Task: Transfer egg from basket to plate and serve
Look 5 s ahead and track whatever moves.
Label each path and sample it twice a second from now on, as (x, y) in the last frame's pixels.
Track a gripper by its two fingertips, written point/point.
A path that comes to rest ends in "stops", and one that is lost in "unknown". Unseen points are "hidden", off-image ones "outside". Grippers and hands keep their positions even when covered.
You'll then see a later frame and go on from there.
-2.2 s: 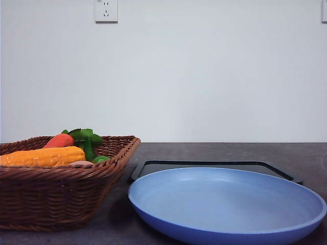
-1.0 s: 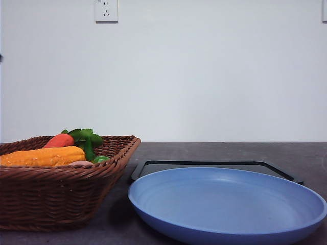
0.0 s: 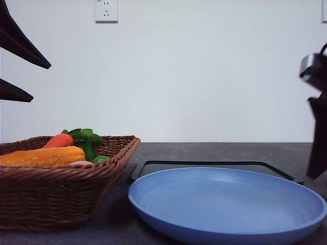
brown egg: (81, 180) (81, 180) (81, 180) hidden hidden hidden hidden hidden (235, 133) (238, 153) (239, 165)
blue plate: (228, 206) (239, 202) (251, 198) (259, 188) (265, 177) (272, 165) (273, 162) (272, 159) (271, 157) (271, 172) (254, 176)
robot's left gripper: (40, 90)/(52, 65) (40, 91)/(52, 66) (50, 101)/(67, 69) (74, 149)/(101, 131) (87, 186)/(113, 175) (85, 197)/(110, 188) (82, 195)/(96, 190) (203, 46)/(215, 32) (265, 125)/(282, 122) (262, 145)/(297, 142) (200, 14)/outside
robot's right gripper: (307, 170)/(321, 178) (286, 200)/(288, 201) (303, 186)/(303, 186) outside outside outside outside outside outside outside (324, 178)/(324, 178)

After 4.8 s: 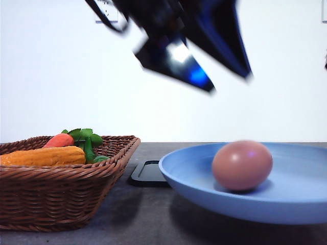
brown egg: (242, 165) (235, 164) (210, 161) stops
blue plate: (267, 182) (238, 168) (213, 164) (210, 164) stops
robot's left gripper: (249, 89)/(280, 76) outside outside outside outside (77, 60)/(77, 60) (36, 80)/(36, 80) (21, 76)/(21, 76) outside outside outside
robot's right gripper: outside (290, 164)/(290, 164) (254, 165)/(254, 165) (248, 164)/(257, 170) (272, 131)/(272, 131) (273, 97)/(273, 97) (278, 81)/(278, 81) (284, 87)/(284, 87) stops

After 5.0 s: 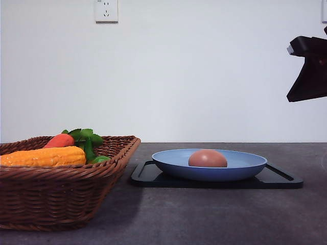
robot's right gripper: (284, 86)/(284, 86) (284, 86)/(284, 86) (309, 51)/(309, 51) outside outside outside stops

